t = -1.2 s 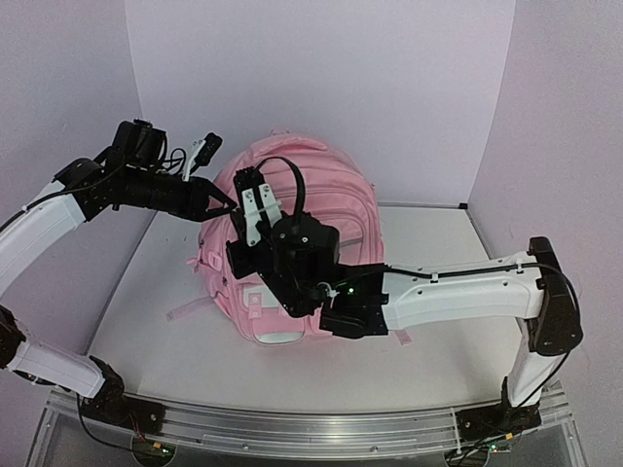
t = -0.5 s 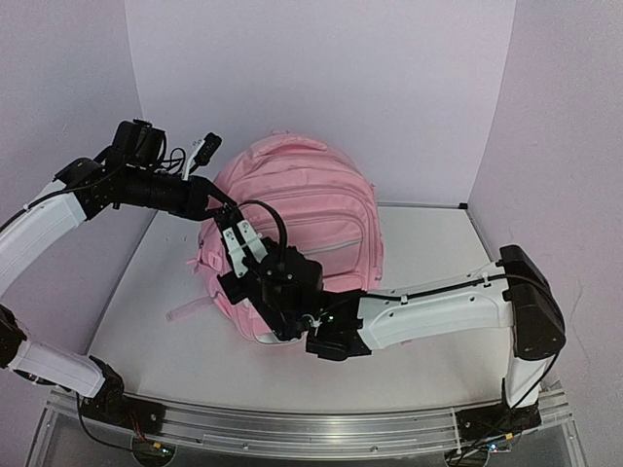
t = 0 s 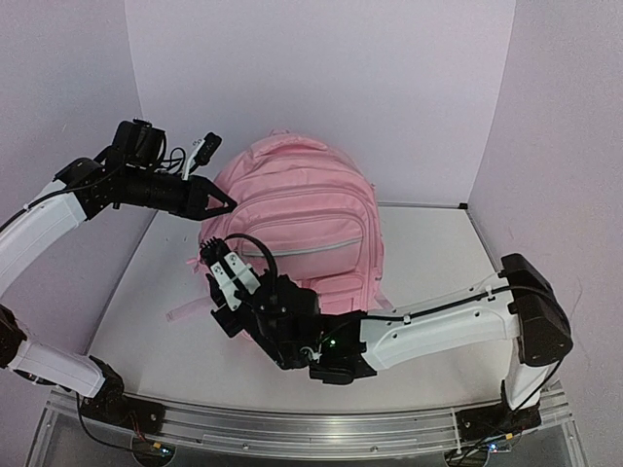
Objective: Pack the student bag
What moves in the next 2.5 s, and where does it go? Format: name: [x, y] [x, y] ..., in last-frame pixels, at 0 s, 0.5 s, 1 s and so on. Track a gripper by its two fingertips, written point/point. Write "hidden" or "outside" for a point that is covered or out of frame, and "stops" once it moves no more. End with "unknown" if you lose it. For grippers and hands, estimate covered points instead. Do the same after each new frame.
left gripper: [236, 207]/[237, 203] [239, 192]/[235, 181] [203, 184]/[191, 169] [164, 180]/[146, 160] [133, 199]/[121, 183] [125, 220]/[114, 206]
right gripper: [222, 302]/[226, 299] [204, 227]/[295, 197] [306, 181]/[352, 159] [409, 146]/[414, 132] [466, 196]/[473, 182] [480, 218]/[482, 207]

